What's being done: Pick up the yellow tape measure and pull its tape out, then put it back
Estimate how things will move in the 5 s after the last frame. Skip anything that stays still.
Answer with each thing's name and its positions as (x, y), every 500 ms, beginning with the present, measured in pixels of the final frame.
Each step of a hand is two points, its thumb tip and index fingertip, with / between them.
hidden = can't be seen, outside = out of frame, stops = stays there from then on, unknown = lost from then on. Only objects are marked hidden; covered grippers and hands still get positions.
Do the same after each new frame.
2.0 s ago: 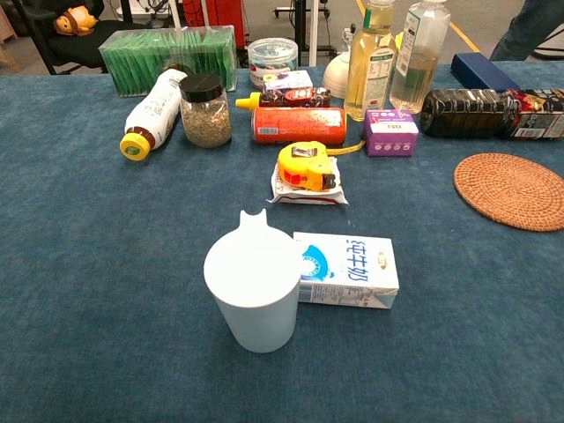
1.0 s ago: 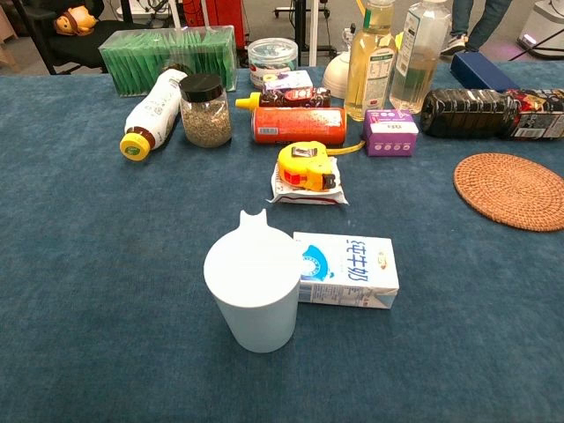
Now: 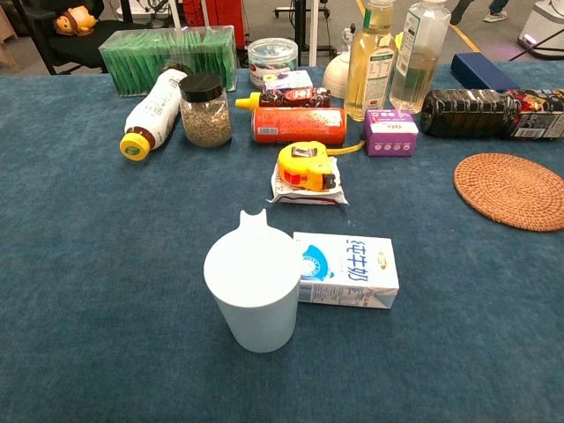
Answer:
right robot hand: outside (520, 174)/(487, 113) (401, 169)/(362, 108) (358, 188)/(324, 123) (362, 192)/(325, 127) (347, 207)/(310, 144) (321, 204)/(285, 142) (320, 186)/(286, 123) (323, 163)/(281, 99) (324, 183)/(274, 133) (326, 186)/(276, 141)

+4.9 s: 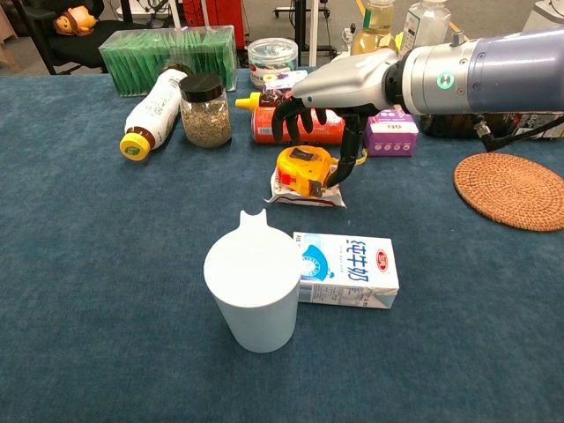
yellow tape measure: (303, 169) (302, 168) (304, 168) (305, 159) (331, 153) (317, 163) (314, 166) stops
right robot hand: (328, 185)/(278, 140) (318, 188)/(268, 146) (317, 190)/(275, 160) (313, 182)/(276, 147) (333, 177)/(305, 142) (316, 189)/(290, 148) (311, 192)/(283, 145) (312, 189)/(265, 116) (328, 180)/(276, 111) (357, 165)/(311, 112) (382, 184)/(339, 143)

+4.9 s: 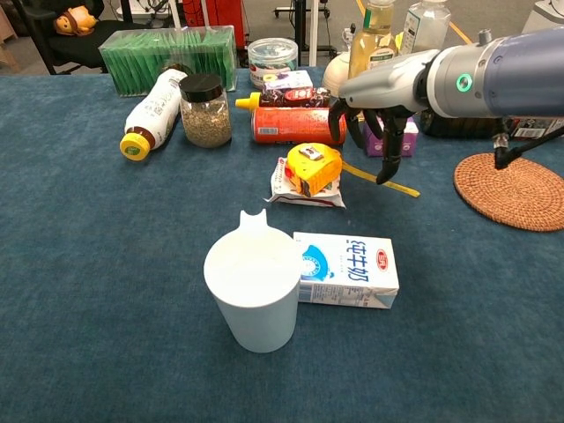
yellow tape measure: (313, 168) (313, 168) (305, 171) (301, 172) (301, 172) (301, 172) (301, 172) (301, 172) (305, 174) (308, 175) (310, 169)
right robot hand: (379, 182)/(336, 139) (392, 194)/(351, 159) (383, 204)/(341, 167) (378, 199)/(326, 151) (358, 180)/(294, 113) (332, 182)/(264, 118) (329, 186)/(264, 128) (329, 190)/(270, 140) (330, 192)/(283, 151) (330, 191)/(291, 152) (332, 184)/(296, 145)

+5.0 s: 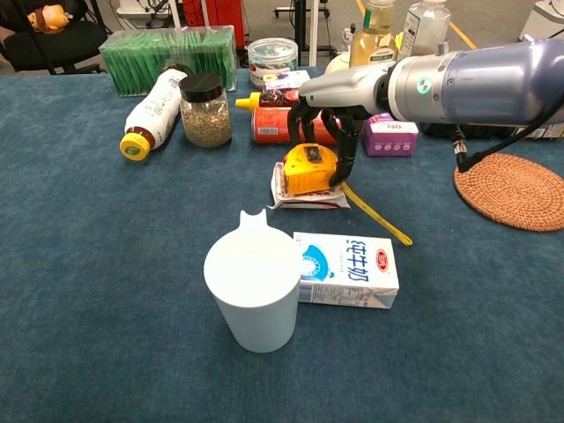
yellow tape measure: (310, 169) (306, 148) (309, 124) (313, 106) (310, 97) (290, 93) (271, 81) (257, 80) (243, 89) stops
left robot hand: outside outside outside (54, 90)/(61, 49) (113, 83)/(117, 44) (141, 85)/(147, 40) (174, 94)/(183, 36) (198, 96)/(204, 35) (208, 97)/(212, 37) (219, 105)/(224, 43) (226, 102)/(227, 42)
right robot hand: (332, 184)/(296, 145) (326, 169)/(296, 122) (328, 149)/(302, 95) (332, 132)/(310, 75) (328, 125)/(311, 67) (307, 120)/(294, 63) (287, 109)/(276, 52) (273, 108)/(262, 50) (259, 118)/(248, 59) stops

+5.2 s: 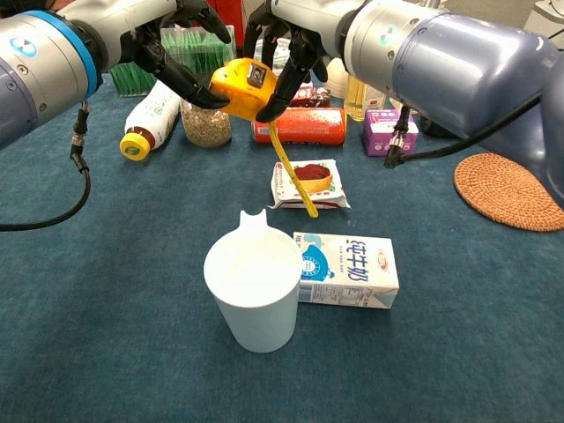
yellow tape measure: (244, 89) (248, 86) (250, 83) (250, 80) (256, 79) (267, 92) (283, 104) (308, 108) (337, 108) (369, 109) (370, 113)
left robot hand: (228, 101)/(228, 41) (218, 90)/(218, 36) (211, 71)/(209, 56) (210, 72)/(204, 62) (206, 75)/(200, 64) (175, 72)/(171, 62) (121, 57)/(124, 46) (75, 44)/(84, 35) (31, 19)/(37, 11) outside outside
right robot hand: (258, 119)/(248, 59) (264, 116)/(254, 56) (266, 113)/(257, 53) (266, 110)/(258, 50) (271, 108)/(262, 49) (283, 120)/(269, 63) (300, 130)/(282, 74) (324, 135)/(305, 79) (352, 134)/(333, 80) (383, 135)/(364, 83) (385, 138)/(365, 86)

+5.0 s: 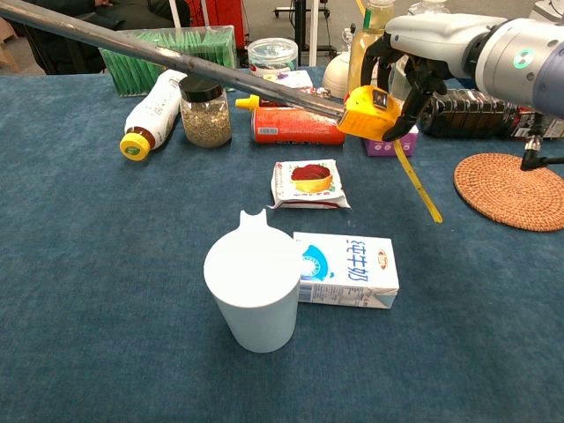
yellow tape measure: (370, 113) (354, 108) (327, 104) (293, 100) (295, 94) (289, 108) (302, 138) (303, 157) (304, 168) stops
left robot hand: outside (74, 26)/(85, 18) (134, 43)/(141, 33) (202, 69)/(205, 57) (217, 79)/(219, 63) (185, 69)/(156, 46) (85, 51)/(61, 34) (41, 52)/(19, 33) (25, 50)/(5, 28) outside outside
right robot hand: (385, 138)/(365, 86) (369, 135)/(351, 81) (342, 131)/(326, 75) (309, 128)/(295, 71) (311, 123)/(297, 64) (306, 135)/(289, 80) (318, 161)/(297, 111) (320, 174)/(295, 126) (325, 170)/(291, 111) (352, 123)/(331, 76) (411, 63)/(413, 37)

